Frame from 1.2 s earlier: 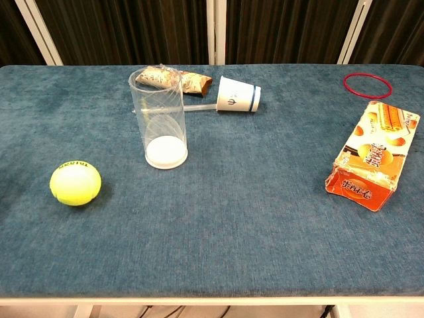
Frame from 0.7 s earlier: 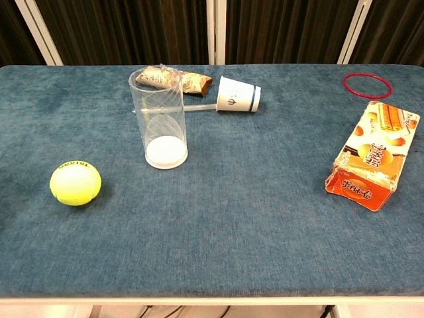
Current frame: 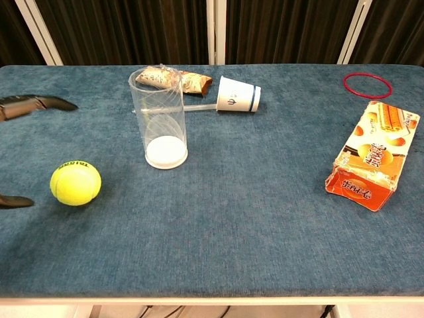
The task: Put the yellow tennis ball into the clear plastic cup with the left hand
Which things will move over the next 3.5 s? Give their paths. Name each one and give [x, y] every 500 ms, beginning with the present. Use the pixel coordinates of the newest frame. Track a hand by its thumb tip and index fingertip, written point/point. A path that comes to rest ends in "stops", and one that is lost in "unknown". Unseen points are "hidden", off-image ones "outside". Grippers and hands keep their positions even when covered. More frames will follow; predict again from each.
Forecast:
yellow tennis ball: [76, 183] [76, 183] [70, 182] [47, 96] [102, 56] [144, 57] [146, 60] [163, 143]
left robot hand: [33, 203]/[78, 108] [67, 219]/[102, 157] [77, 204]/[93, 170] [60, 122]/[72, 82] [114, 83]/[126, 40] [158, 85]/[169, 47] [162, 87]/[172, 50] [158, 81]/[180, 11]

